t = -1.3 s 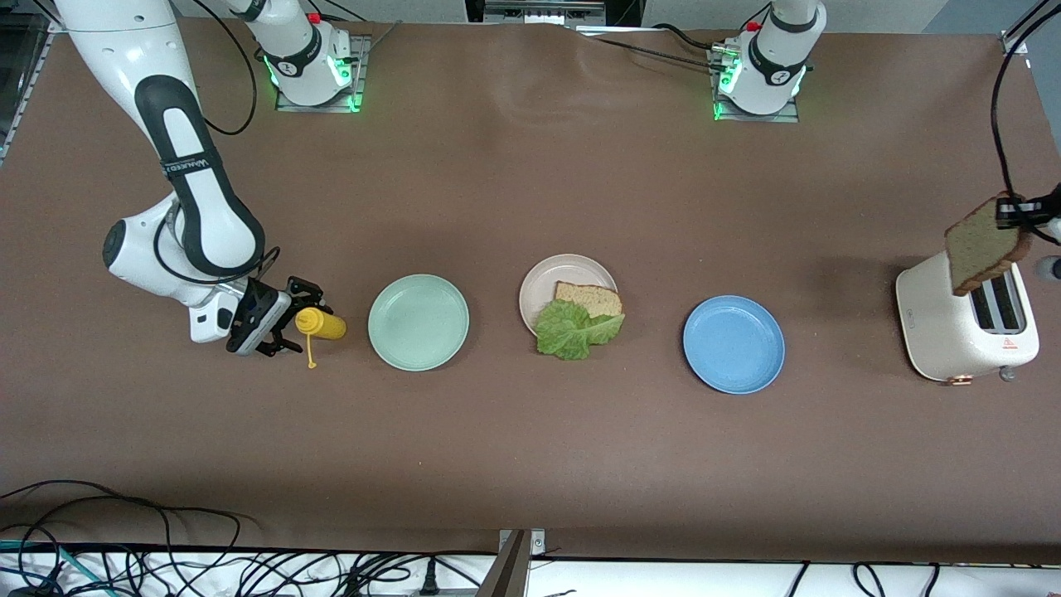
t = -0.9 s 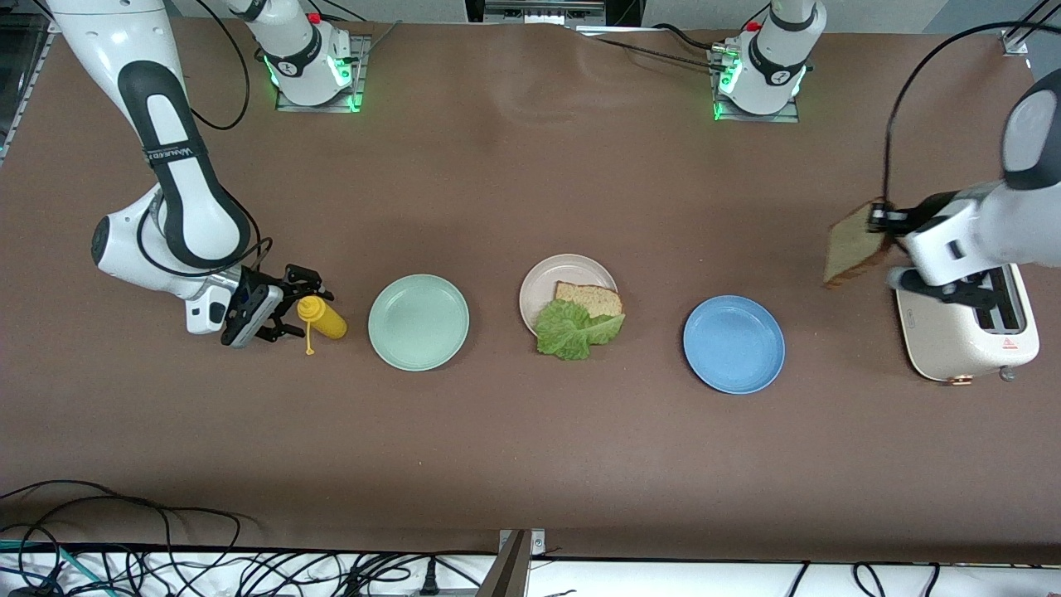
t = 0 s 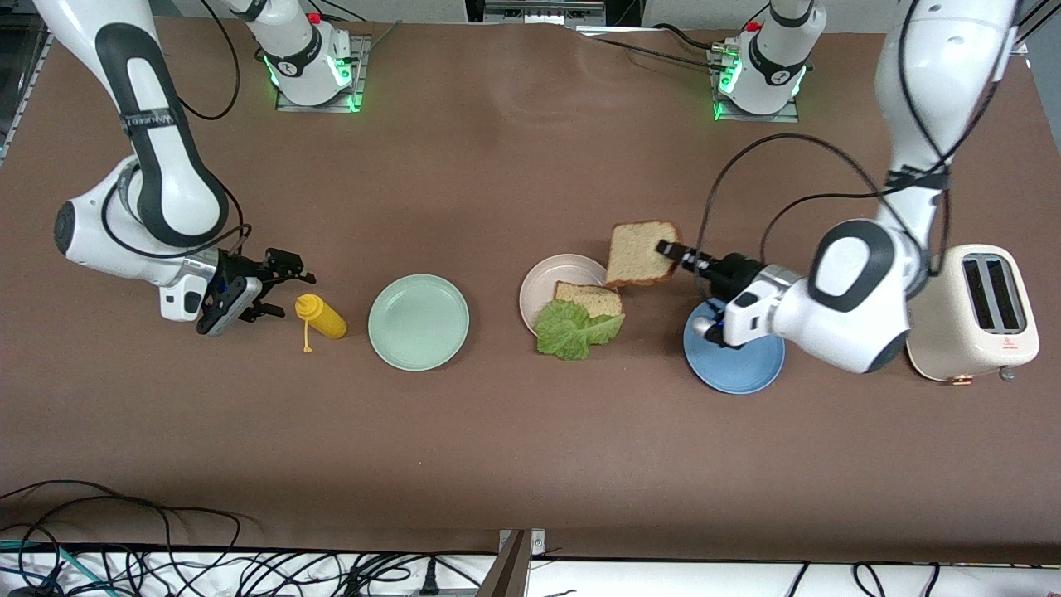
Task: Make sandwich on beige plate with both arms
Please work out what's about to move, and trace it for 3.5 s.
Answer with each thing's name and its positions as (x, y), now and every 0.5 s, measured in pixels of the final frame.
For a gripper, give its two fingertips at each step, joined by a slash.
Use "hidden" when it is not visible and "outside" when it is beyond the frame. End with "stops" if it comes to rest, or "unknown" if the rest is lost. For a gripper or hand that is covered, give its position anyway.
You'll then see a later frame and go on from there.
brown bread slice: (643, 254) (585, 284) (579, 293) (580, 298) stops
robot's left gripper: (660, 243)/(662, 244) (596, 276)/(598, 277) (592, 283)/(595, 288) (598, 286)/(615, 309) (630, 290)/(655, 317) (716, 267)/(757, 297) (788, 222)/(846, 250) (829, 216)/(893, 236)
robot's right gripper: (283, 312)/(311, 281) (240, 283)/(278, 260) (208, 235)/(263, 229) (169, 220)/(232, 219) (153, 220)/(216, 221) (150, 220)/(213, 221) (153, 221)/(216, 222) (154, 205)/(218, 205)

